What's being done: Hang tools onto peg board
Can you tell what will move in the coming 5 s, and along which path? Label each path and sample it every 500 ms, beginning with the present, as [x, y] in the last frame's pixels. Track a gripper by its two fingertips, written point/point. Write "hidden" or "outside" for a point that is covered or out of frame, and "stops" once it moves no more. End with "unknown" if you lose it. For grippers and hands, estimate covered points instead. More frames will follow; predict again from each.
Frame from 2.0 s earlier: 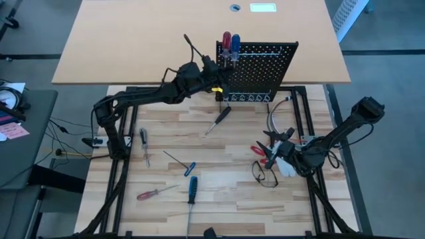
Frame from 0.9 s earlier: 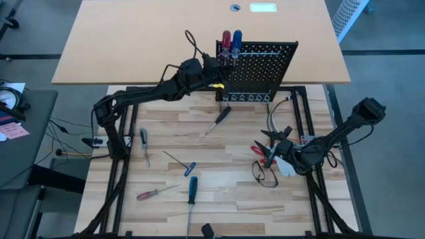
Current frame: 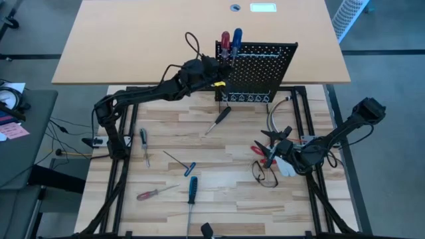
robot's left gripper: [232, 67]/[233, 68] [230, 71]/[235, 76] [233, 87]/[237, 93] [217, 127]/[219, 135] [178, 154]/[179, 161] [179, 189]/[185, 194] [176, 204]/[183, 210] [140, 191]/[141, 201] [142, 193]/[143, 203] [150, 186]/[150, 189] [174, 168]/[175, 172]
robot's right gripper: [255, 141]/[261, 131] [255, 141]/[261, 131] [255, 141]/[261, 131] [255, 142]/[261, 132] [254, 142]/[260, 132] [253, 142]/[259, 132] [253, 142]/[259, 132] [253, 142]/[259, 132] [252, 144]/[257, 134] [241, 169]/[240, 157] [220, 171]/[219, 160]

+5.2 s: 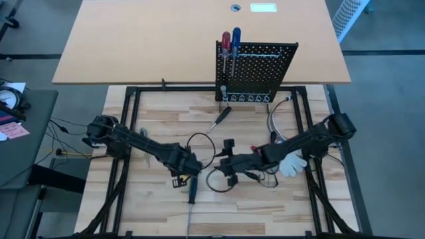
small red-handled screwdriver: hidden [195, 171] [197, 171] [198, 172] [209, 148] [228, 101] [235, 66] [241, 53] [249, 49] [245, 49] [245, 50]
robot's left gripper: [177, 165]/[178, 169] [181, 166]/[181, 169] [181, 166]/[181, 169] [181, 165]/[182, 168] [175, 142]/[178, 154] [188, 133]/[193, 146] [196, 136]/[200, 149] stops
robot's right gripper: [214, 166]/[214, 156] [209, 160]/[208, 156] [208, 161]/[208, 157] [208, 160]/[208, 159] [219, 152]/[219, 152] [235, 114]/[236, 113] [239, 83]/[239, 82] [239, 71]/[240, 71] [242, 71]/[242, 70] [244, 65]/[244, 65] [242, 65]/[243, 65]

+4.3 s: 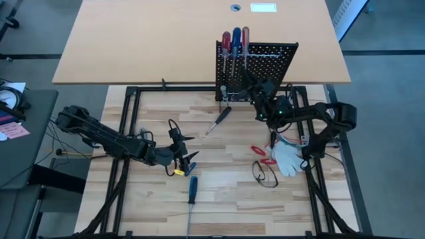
robot's left gripper: [195, 138]/[199, 151] [195, 138]/[199, 151] [195, 138]/[199, 151] [195, 138]/[199, 151] [195, 138]/[199, 151] [195, 141]/[198, 154] [198, 140]/[201, 151] [180, 152]/[180, 161] [181, 161]/[179, 168] [181, 162]/[180, 164] [188, 161]/[188, 161]
robot's right gripper: [244, 66]/[244, 66] [243, 66]/[243, 66] [240, 66]/[241, 66] [235, 71]/[239, 69] [228, 88]/[236, 81] [239, 133]/[242, 124] [234, 158]/[237, 149] [231, 159]/[233, 151] stops

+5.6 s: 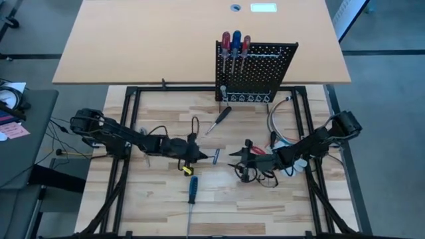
blue T-handle hex key: [207, 157] [211, 162] [211, 162] [211, 161] [216, 152] [223, 138] [230, 123] [246, 90] [255, 67] stops
robot's right gripper: [228, 164]/[229, 155] [214, 167]/[212, 158] [206, 165]/[205, 161] [206, 165]/[206, 165] [207, 162]/[207, 162] [215, 153]/[215, 153] [228, 136]/[228, 136] [244, 102]/[244, 102] [248, 81]/[248, 81] stops

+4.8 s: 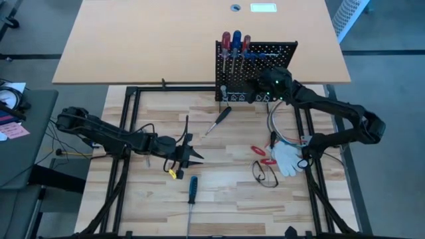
large black and blue screwdriver: [191, 204] [191, 204] [191, 204] [191, 204] [191, 204] [191, 204] [190, 203] [182, 196] [198, 166] [220, 152] [221, 152]
robot's left gripper: [204, 159]/[203, 163] [204, 159]/[203, 163] [204, 160]/[203, 164] [198, 159]/[197, 163] [172, 160]/[173, 163] [188, 168]/[191, 175] [188, 178]/[195, 185] [194, 179]/[198, 184] [218, 143]/[220, 149] [226, 140]/[227, 148] [226, 143]/[225, 151]
robot's right gripper: [246, 82]/[246, 82] [246, 83]/[247, 82] [252, 96]/[258, 89] [246, 149]/[246, 139] [239, 157]/[240, 147] [233, 157]/[235, 148] [234, 161]/[235, 151] [234, 163]/[235, 154] [233, 163]/[234, 153] [230, 163]/[230, 153] [218, 173]/[217, 163]

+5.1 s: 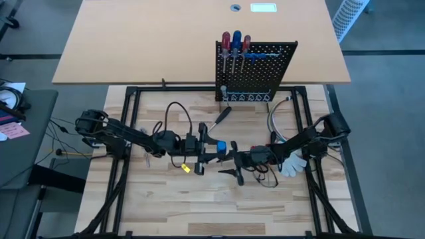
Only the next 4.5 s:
large black and blue screwdriver: [221, 153] [221, 154] [227, 147] [251, 105] [265, 73] [271, 58] [274, 53] stops
robot's left gripper: [225, 144]/[225, 152] [225, 145]/[225, 153] [218, 130]/[221, 148] [211, 134]/[215, 151] stops
robot's right gripper: [218, 171]/[217, 162] [217, 167]/[217, 166] [224, 159]/[224, 158] [238, 123]/[238, 122] [256, 83]/[257, 83] [264, 72]/[265, 72] [268, 69]/[268, 69] [265, 71]/[266, 71] [264, 74]/[265, 73] [265, 87]/[271, 82]

